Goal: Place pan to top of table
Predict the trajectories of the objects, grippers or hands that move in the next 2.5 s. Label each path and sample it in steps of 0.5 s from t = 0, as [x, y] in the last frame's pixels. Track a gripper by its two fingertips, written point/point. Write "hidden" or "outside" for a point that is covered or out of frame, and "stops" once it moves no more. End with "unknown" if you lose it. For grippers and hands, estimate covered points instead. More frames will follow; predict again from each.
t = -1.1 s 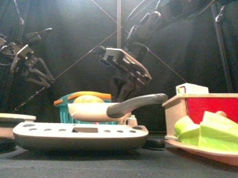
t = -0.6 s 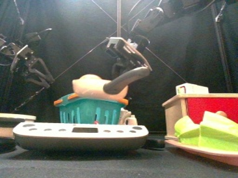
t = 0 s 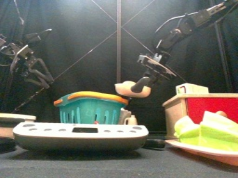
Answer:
cream toy pan with gray handle: [133, 89] [143, 97] [148, 107] [151, 118] [154, 127] [155, 132]
round tan toy food: [129, 87] [146, 95] [155, 105] [159, 116] [155, 125] [149, 130]
right gripper: [145, 87]/[148, 89] [155, 95]/[158, 97] [161, 104]/[164, 106] [164, 115]/[167, 117] [165, 121]/[172, 123] [165, 122]/[175, 124]

